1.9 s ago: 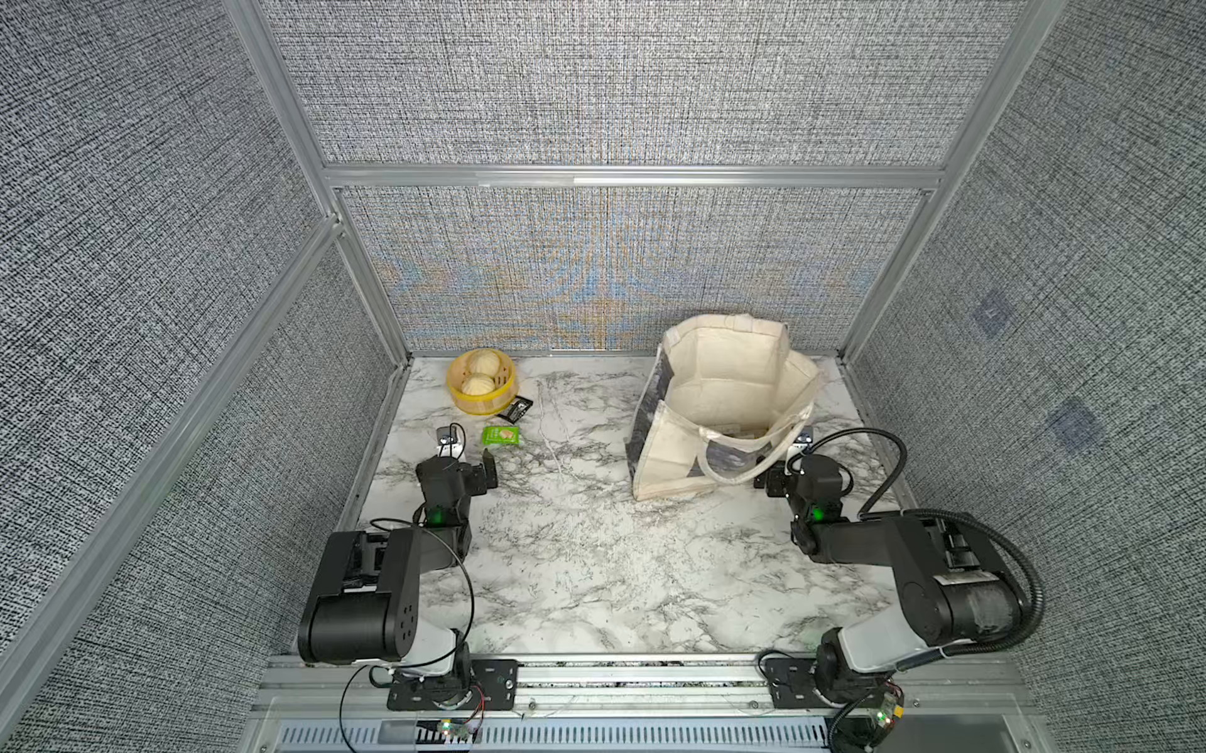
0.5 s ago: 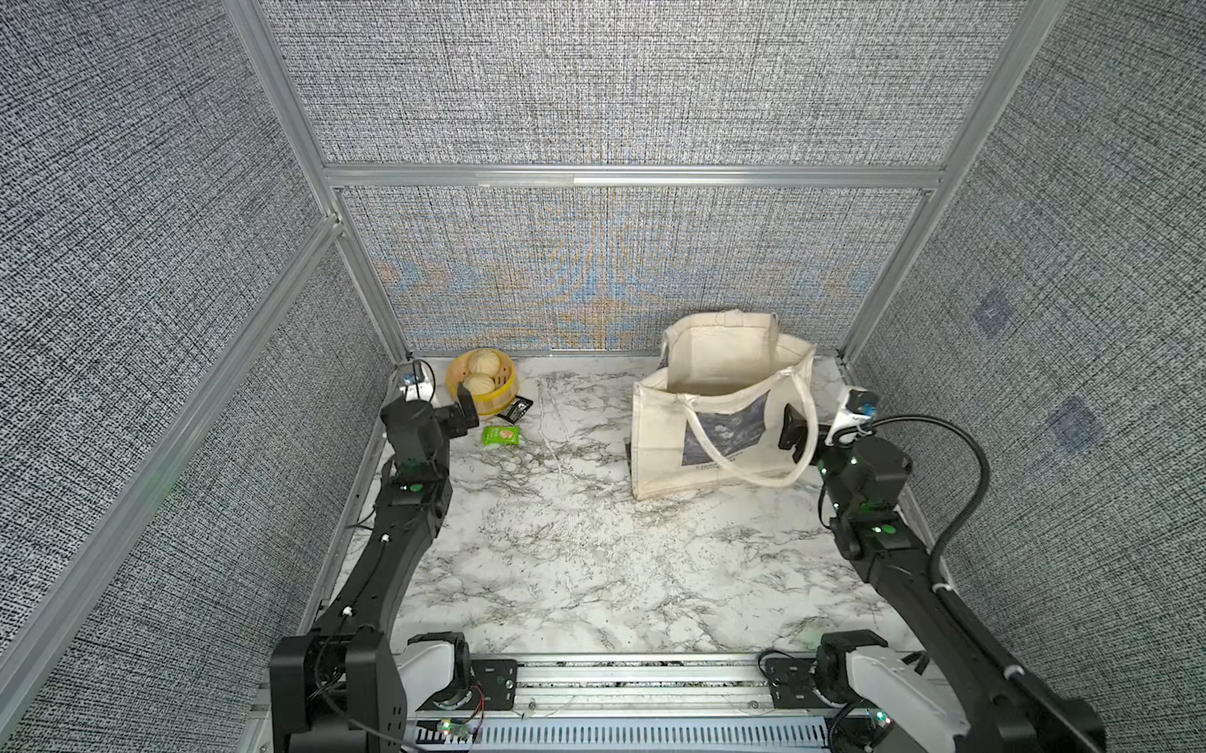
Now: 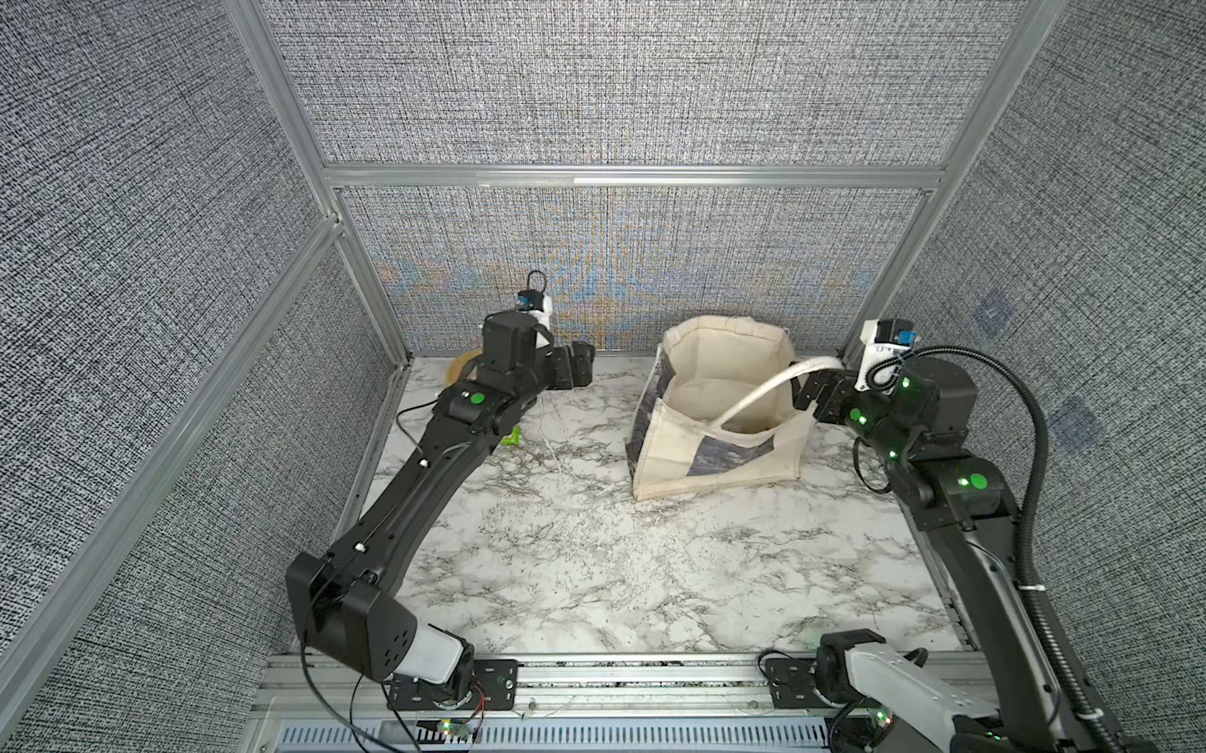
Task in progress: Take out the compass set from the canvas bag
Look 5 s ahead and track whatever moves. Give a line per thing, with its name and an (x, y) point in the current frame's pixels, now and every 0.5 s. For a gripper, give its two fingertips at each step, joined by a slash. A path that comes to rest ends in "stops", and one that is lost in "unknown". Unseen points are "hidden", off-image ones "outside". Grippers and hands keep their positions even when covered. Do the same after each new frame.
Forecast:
cream canvas bag: (722, 409) (727, 409) (727, 409) (727, 409) (727, 409) (727, 407) (696, 402) (623, 397) (620, 419) stops
robot's left gripper: (544, 351)/(589, 348) (634, 360)/(674, 361) (650, 384)/(690, 383) (642, 380)/(665, 382) (657, 362)/(658, 362) (656, 363)/(656, 363) (611, 352)/(612, 352) (560, 379)/(561, 379) (526, 381)/(571, 389) (517, 395)/(552, 397) (526, 379)/(577, 373)
robot's right gripper: (791, 365)/(841, 373) (770, 476)/(815, 488) (782, 532)/(830, 561) (864, 464)/(916, 506) (804, 332)/(859, 345) (778, 354)/(816, 353) (754, 355)/(755, 355) (691, 365)/(692, 365) (675, 386)/(676, 385) (680, 396)/(681, 396) (678, 408)/(679, 408)

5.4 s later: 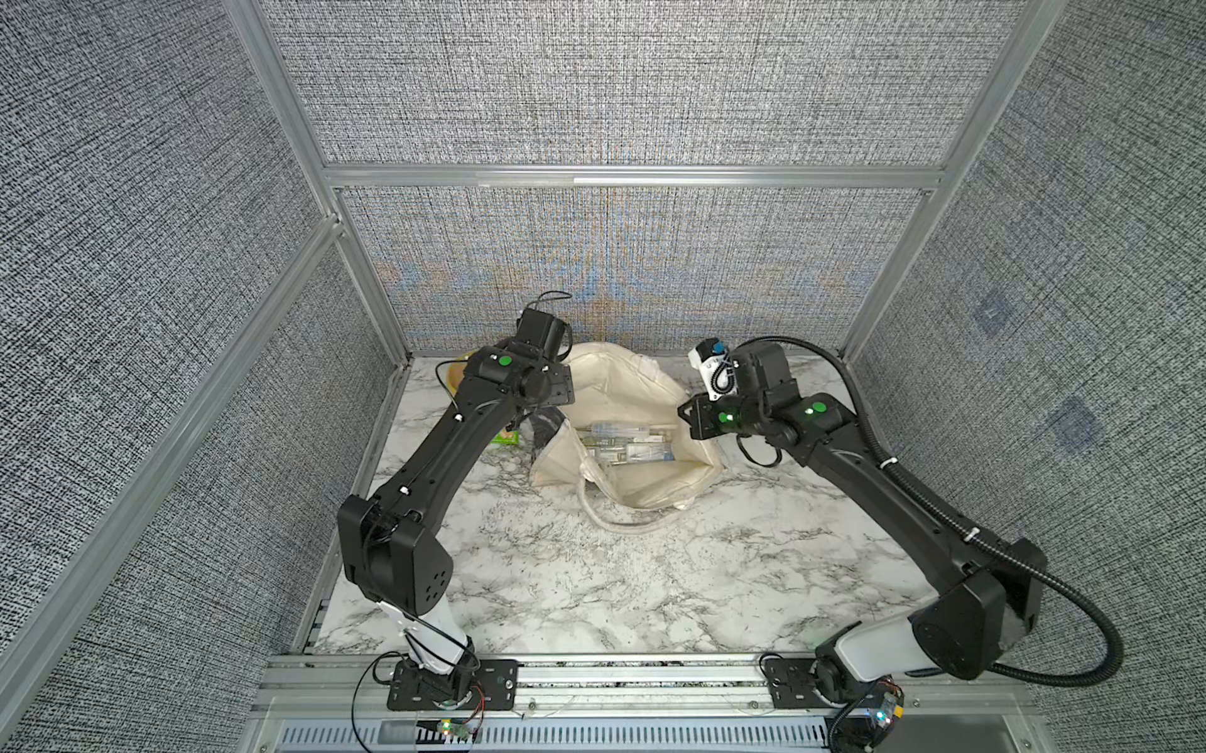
clear compass case with white label: (635, 452) (639, 461) (629, 450) (616, 451) (603, 451) (599, 453) (598, 464) stops
robot's left gripper: (523, 392)/(562, 387) (534, 373)/(540, 373) (548, 376)/(549, 377) (559, 360)/(560, 361) (565, 406)/(566, 406) (569, 424)/(569, 425) (570, 437)/(571, 437) (569, 449)/(569, 449) stops
robot's right gripper: (679, 411)/(680, 411) (690, 414)/(691, 413) (692, 382)/(694, 382) (680, 367)/(681, 367) (683, 420)/(705, 407) (622, 467)/(633, 452) (630, 509)/(638, 495) (601, 458)/(606, 444) (594, 465)/(607, 450) (590, 482)/(604, 471) (587, 482)/(594, 477)

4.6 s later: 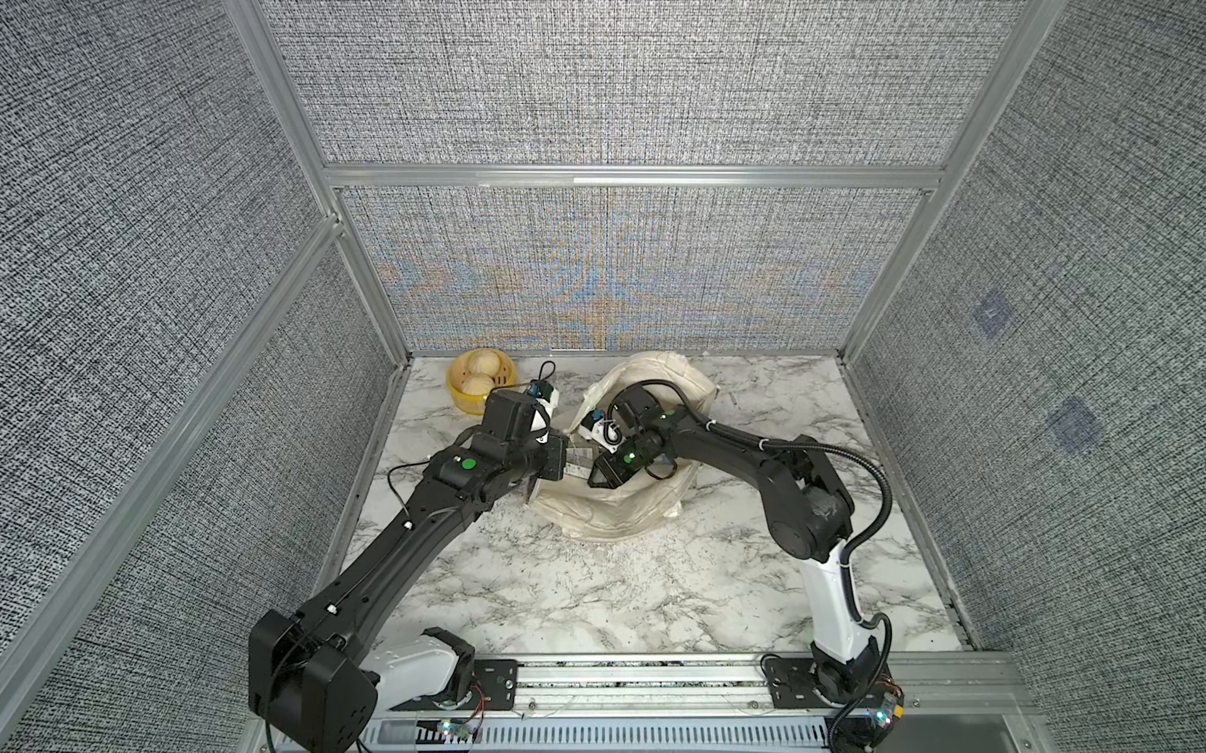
clear compass case with white label: (594, 463) (594, 463) hidden hidden (601, 457) (645, 424) (714, 401) (745, 416) (724, 456) (717, 459) (714, 462)
robot's left gripper: (562, 447)/(563, 447) (563, 448)/(564, 448) (563, 448)/(564, 449) (564, 449)/(565, 449) (560, 445)/(560, 445) (554, 439)/(554, 439) (526, 438)/(526, 438) (523, 443)/(524, 443) (528, 445)/(529, 445) stops
robot's right gripper: (590, 484)/(601, 474) (584, 487)/(591, 482) (576, 491)/(586, 482) (579, 485)/(583, 482) (603, 476)/(607, 472) (653, 468)/(658, 464) (751, 390)/(757, 391) (735, 448)/(739, 452) (719, 470)/(723, 474) (715, 479)/(726, 489) (717, 472)/(731, 483)

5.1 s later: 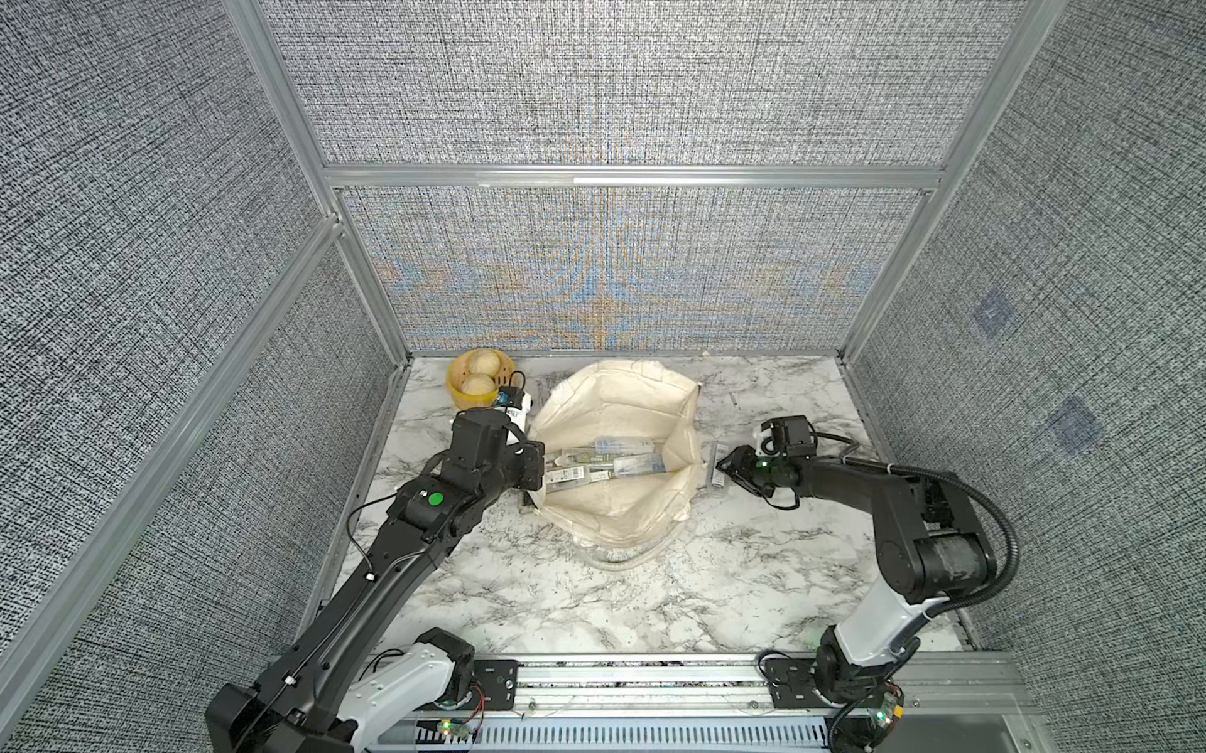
cream canvas bag: (616, 457) (616, 457) (616, 457) (614, 465) (613, 471) (613, 473) (614, 475) (614, 476) (611, 478) (604, 483) (598, 491)
clear case with blue compass: (626, 446) (626, 446) (626, 446) hidden hidden hidden hidden hidden hidden hidden (601, 469)
robot's left gripper: (538, 446)/(539, 447) (541, 447)/(542, 447) (542, 447)/(543, 447) (538, 453)/(539, 453) (538, 469)/(539, 469) stops
robot's right gripper: (717, 466)/(731, 477) (713, 454)/(728, 465) (718, 455)/(733, 466) (683, 432)/(698, 423) (630, 501)/(635, 489) (620, 509)/(626, 493) (627, 477)/(636, 455) (629, 486)/(638, 461) (626, 485)/(635, 462) (611, 486)/(620, 468) (599, 488)/(608, 471)

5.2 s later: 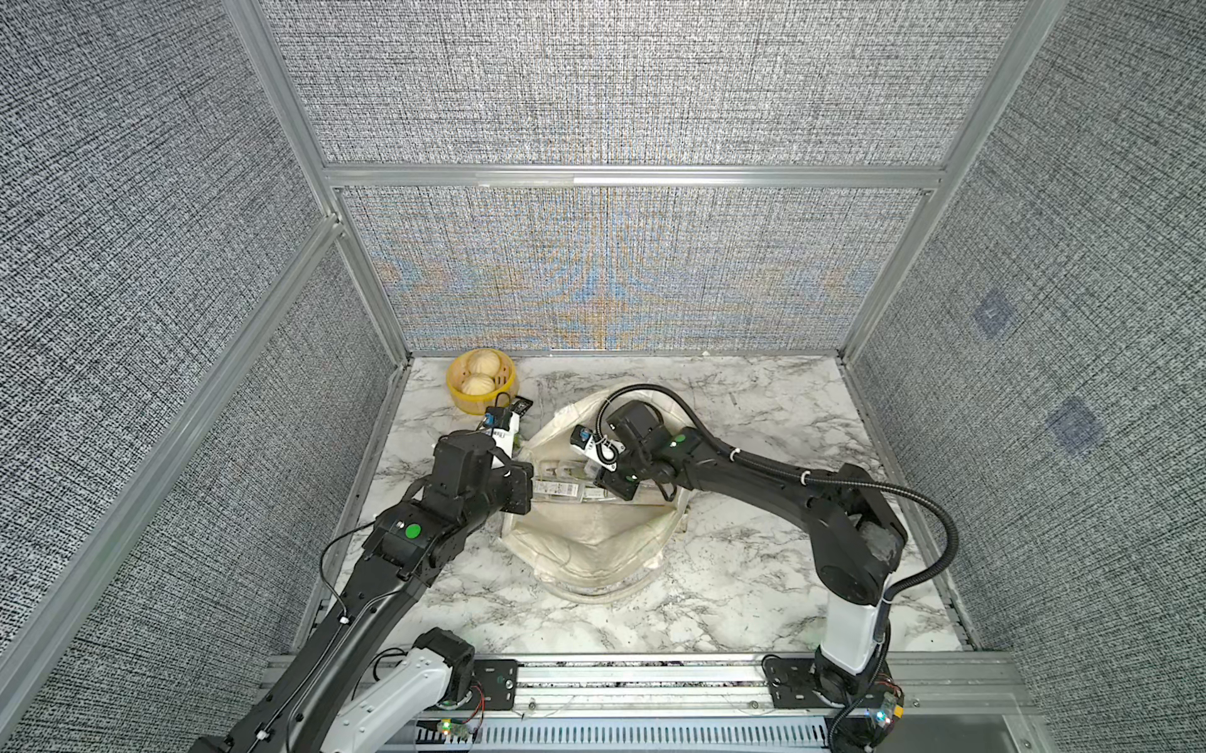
clear case with blue compass: (601, 469) (594, 463) (603, 431) (670, 393) (769, 414) (758, 464) (746, 465) (743, 466) (744, 468) hidden hidden
robot's right gripper: (597, 482)/(606, 465) (585, 472)/(593, 453) (576, 456)/(586, 435) (647, 359)/(667, 340) (764, 410)/(785, 410) (743, 452)/(761, 454) (732, 455)/(750, 456) (732, 456)/(750, 457) (733, 457)/(754, 458) (740, 427)/(764, 426) (633, 478)/(642, 453)

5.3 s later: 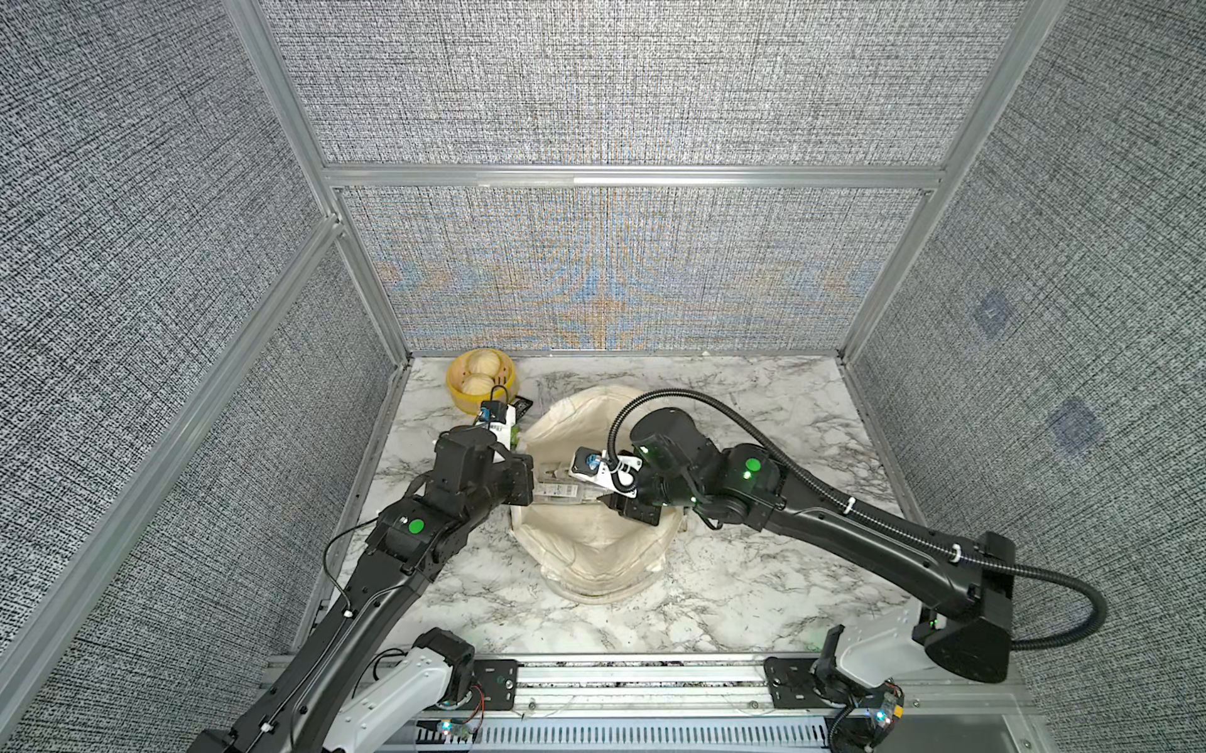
clear compass case with barcode: (571, 491) (570, 491) (569, 491) (569, 491) (569, 491) (569, 491) (570, 488) (585, 480) stops
robot's right gripper: (600, 498)/(605, 473) (567, 494)/(581, 479) (576, 502)/(595, 498) (564, 498)/(585, 499) (545, 489)/(559, 489) (548, 494)/(557, 493) (554, 489)/(560, 488) (581, 483)/(587, 482) (619, 466)/(625, 463) (738, 386)/(744, 387) (803, 446)/(808, 451)

